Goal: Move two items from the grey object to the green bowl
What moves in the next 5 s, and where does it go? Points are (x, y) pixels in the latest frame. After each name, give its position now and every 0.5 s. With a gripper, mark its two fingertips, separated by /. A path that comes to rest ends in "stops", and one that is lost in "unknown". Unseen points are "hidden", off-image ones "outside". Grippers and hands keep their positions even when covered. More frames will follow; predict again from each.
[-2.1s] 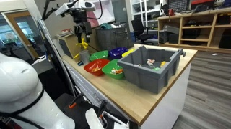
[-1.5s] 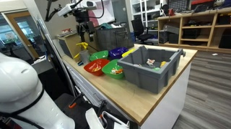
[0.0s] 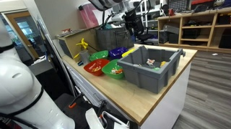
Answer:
gripper: (140, 37)/(132, 35) (151, 37)/(144, 36) (162, 46)/(155, 43) (163, 56)/(156, 53) (158, 59)/(152, 54) (153, 59)/(149, 54) (154, 56)/(149, 52) (154, 53)/(149, 50) (156, 55)/(149, 52) (160, 64)/(151, 61) (155, 71)/(145, 69)

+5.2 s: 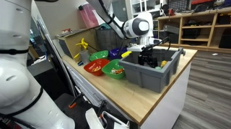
pink toy: hidden hidden hidden (147, 66) (143, 57) (141, 47) (136, 38) (126, 35) (117, 37) (111, 41) (107, 43)
brown toy: hidden hidden hidden hidden (138, 60) (136, 51) (132, 41) (122, 38) (113, 40) (107, 43) (103, 46)
red bowl: (96, 67) (96, 67) (96, 67) (95, 67) (91, 68) stops
gripper: (153, 73)/(143, 70) (149, 75)/(143, 73) (145, 72)/(144, 72) (143, 67)/(142, 67) (139, 57)/(139, 57) (138, 49)/(137, 49) (133, 39)/(133, 39) (123, 35)/(122, 35) (114, 37)/(114, 37) (108, 41)/(108, 41) (104, 43)/(104, 43)

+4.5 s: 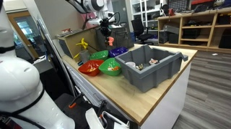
pink toy: (111, 41) (106, 44) (103, 45) (101, 46) (100, 47) (99, 51) (99, 55) (99, 57) stops
brown toy: (107, 43) (103, 46) (100, 47) (97, 48) (96, 48) hidden hidden hidden hidden hidden hidden
gripper: (108, 41)/(108, 41) (104, 43)/(104, 43) (100, 45)/(99, 45) (98, 45)/(98, 45) (96, 46)/(96, 46) (94, 45)/(94, 45) (96, 46)/(95, 46) (98, 46)/(94, 43) (104, 39)/(98, 37) (111, 30)/(104, 29) (120, 24)/(112, 24)

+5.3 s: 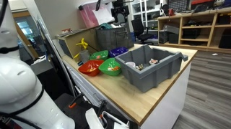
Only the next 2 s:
gripper: (126, 22)/(117, 22) (129, 16)/(120, 19) (134, 4)/(122, 9) outside/(119, 5) (126, 5)/(112, 10)

